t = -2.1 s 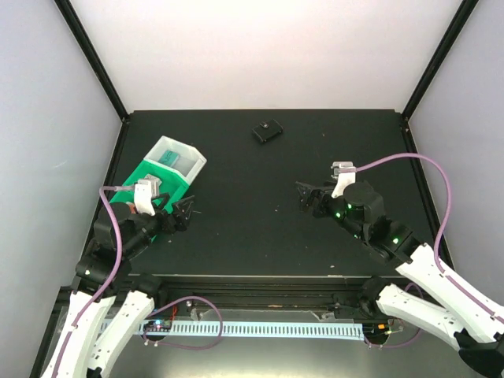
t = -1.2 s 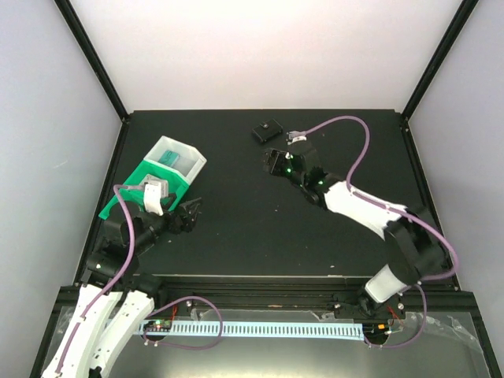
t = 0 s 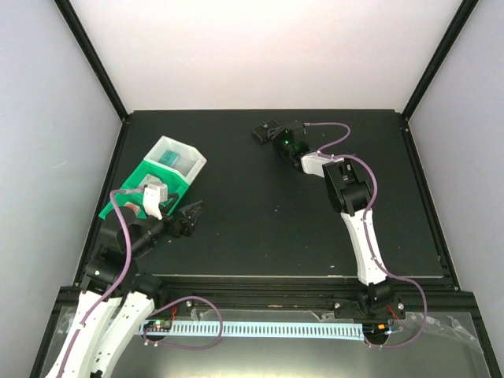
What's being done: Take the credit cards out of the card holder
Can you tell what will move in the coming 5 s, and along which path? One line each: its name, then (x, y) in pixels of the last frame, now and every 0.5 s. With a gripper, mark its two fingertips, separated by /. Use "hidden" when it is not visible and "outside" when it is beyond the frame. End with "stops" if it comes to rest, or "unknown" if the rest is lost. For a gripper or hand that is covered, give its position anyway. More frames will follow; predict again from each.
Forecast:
black card holder: (268, 132) (268, 132) (267, 131) (271, 138) (284, 159) (273, 186) (254, 215) (248, 223) (249, 224) (250, 226) (251, 231)
robot's left gripper: (178, 195)/(202, 203) (178, 195)/(202, 204) (176, 195)/(201, 203) (174, 195)/(199, 202) (177, 197)/(202, 203) (205, 208)/(222, 210) (233, 219)/(245, 220) (240, 225)/(248, 226) (239, 225)/(244, 226) (241, 227)/(241, 227) (238, 232)/(238, 232)
robot's right gripper: (270, 132)/(276, 141) (271, 130)/(275, 139) (272, 133)/(274, 137) (279, 142)/(279, 142) (290, 160)/(291, 160) (286, 188)/(286, 188) (265, 218)/(265, 218) (256, 222)/(256, 222) (255, 224)/(255, 224) (255, 225)/(256, 225) (257, 230)/(258, 230)

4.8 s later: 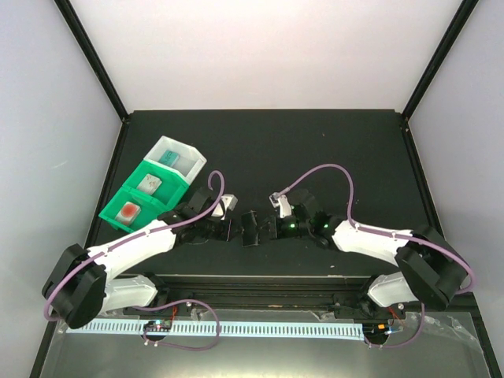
black card holder: (250, 229) (253, 235) (255, 236) (254, 237) (254, 237) (254, 237) (254, 237) (254, 237) (255, 237) stops
robot's right gripper: (257, 228)/(257, 228) (263, 233)/(264, 233) (262, 236)/(273, 235) (253, 236)/(267, 232) (264, 234)/(272, 232) (274, 233)/(287, 230) (250, 237)/(267, 231) (246, 242)/(264, 236) (253, 240)/(270, 235) (261, 235)/(279, 230) (263, 234)/(275, 230)

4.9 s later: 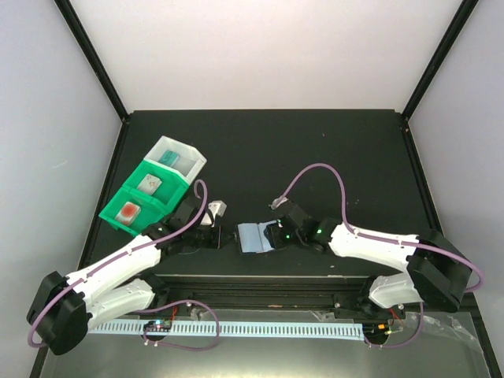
robot's left gripper: (232, 237)/(233, 237) (224, 235)/(233, 235) (228, 235)/(242, 235) (231, 232)/(246, 231) (236, 230)/(250, 229) (239, 230)/(250, 229) (248, 229)/(250, 228) (251, 228)/(252, 227) (237, 228)/(247, 225) stops
robot's right gripper: (265, 233)/(277, 229) (253, 237)/(266, 233) (254, 239)/(262, 237) (259, 239)/(261, 239) (259, 239)/(260, 239) (259, 240)/(260, 239) (258, 240)/(261, 240) (255, 241)/(261, 240) (252, 240)/(259, 239) (257, 240)/(258, 240) (258, 240)/(259, 240)

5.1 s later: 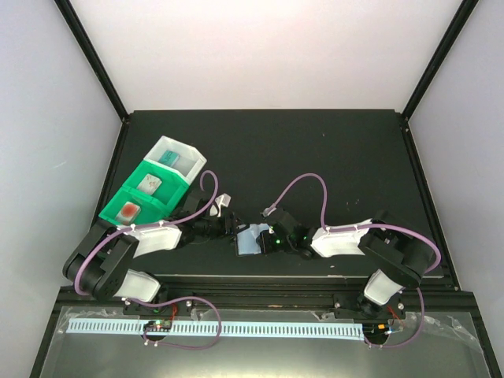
robot's left gripper: (238, 229)/(249, 226) (237, 232)/(247, 228) (241, 231)/(246, 229) (247, 229)/(248, 229) (249, 230)/(249, 229) (251, 227)/(251, 227) (260, 223)/(264, 221) (254, 224)/(260, 222) (242, 232)/(250, 229) (240, 233)/(249, 230) (238, 234)/(247, 231)
robot's right gripper: (258, 240)/(259, 240) (258, 240)/(259, 240) (258, 240)/(259, 240) (257, 242)/(260, 241) (260, 238)/(267, 237) (272, 237)/(279, 236) (274, 238)/(282, 237) (274, 235)/(282, 234) (266, 232)/(273, 231) (255, 239)/(262, 238) (255, 241)/(261, 240)

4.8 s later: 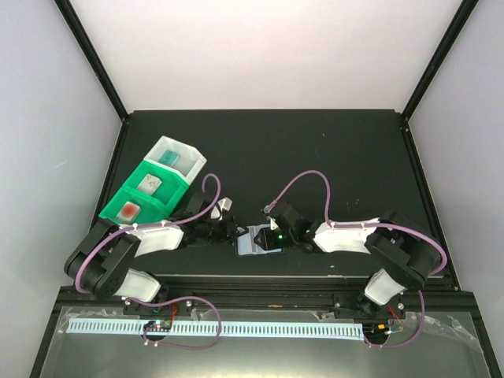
robot's left gripper: (239, 234)/(248, 231) (237, 234)/(247, 231) (238, 235)/(247, 232) (239, 233)/(248, 230) (237, 231)/(247, 228) (242, 232)/(251, 229) (247, 234)/(256, 230) (253, 234)/(262, 230) (259, 232)/(268, 229) (249, 228)/(258, 225) (238, 234)/(248, 229)
robot's right gripper: (255, 241)/(261, 240) (258, 241)/(260, 240) (259, 241)/(260, 240) (259, 240)/(260, 240) (259, 240)/(260, 240) (259, 240)/(260, 240) (259, 240)/(260, 240) (262, 240)/(267, 239) (270, 234)/(276, 233) (268, 232)/(275, 231) (255, 237)/(261, 236)

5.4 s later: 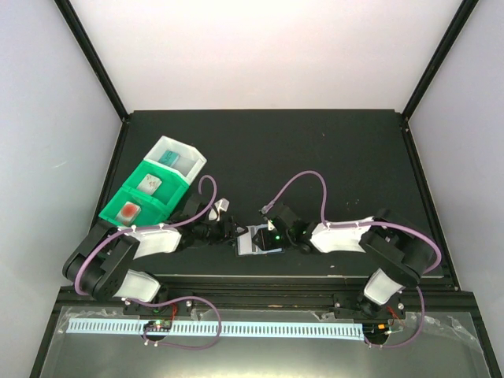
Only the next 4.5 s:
robot's left gripper: (238, 234)/(247, 230) (238, 234)/(247, 230) (238, 232)/(248, 228) (241, 232)/(250, 228) (248, 231)/(257, 227) (261, 230)/(270, 227) (271, 230)/(280, 227) (263, 231)/(273, 228) (260, 236)/(270, 233) (264, 236)/(268, 234)
robot's right gripper: (253, 240)/(258, 239) (257, 240)/(257, 240) (257, 240)/(257, 240) (255, 240)/(258, 240) (259, 237)/(265, 235) (270, 234)/(277, 233) (278, 235)/(286, 233) (280, 242)/(285, 241) (278, 241)/(281, 240) (278, 240)/(281, 240)

